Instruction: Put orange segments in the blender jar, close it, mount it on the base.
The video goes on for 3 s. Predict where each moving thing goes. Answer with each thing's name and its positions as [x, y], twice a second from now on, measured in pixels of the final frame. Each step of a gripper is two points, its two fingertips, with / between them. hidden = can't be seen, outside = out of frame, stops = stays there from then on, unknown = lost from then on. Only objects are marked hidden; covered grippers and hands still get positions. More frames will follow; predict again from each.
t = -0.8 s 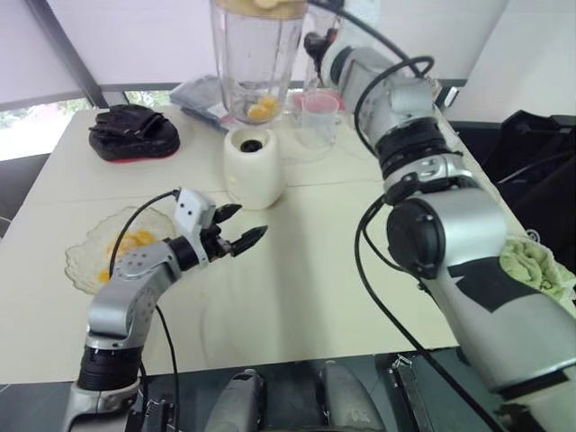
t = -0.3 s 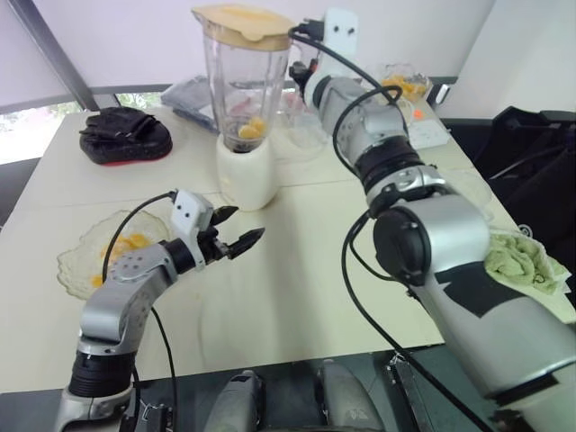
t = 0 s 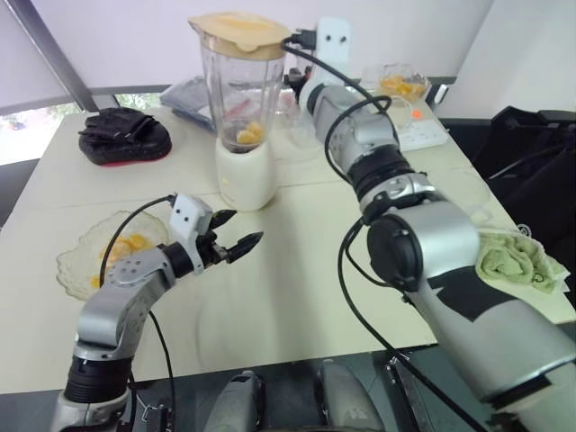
clear blender jar with yellow lid: [245, 80] [239, 84] stops
right gripper: [288, 78]/[303, 80] [283, 81]/[299, 82] [279, 86]/[300, 85] [272, 88]/[305, 86] [270, 110]/[312, 108] [291, 142]/[334, 133] [324, 176]/[362, 157]

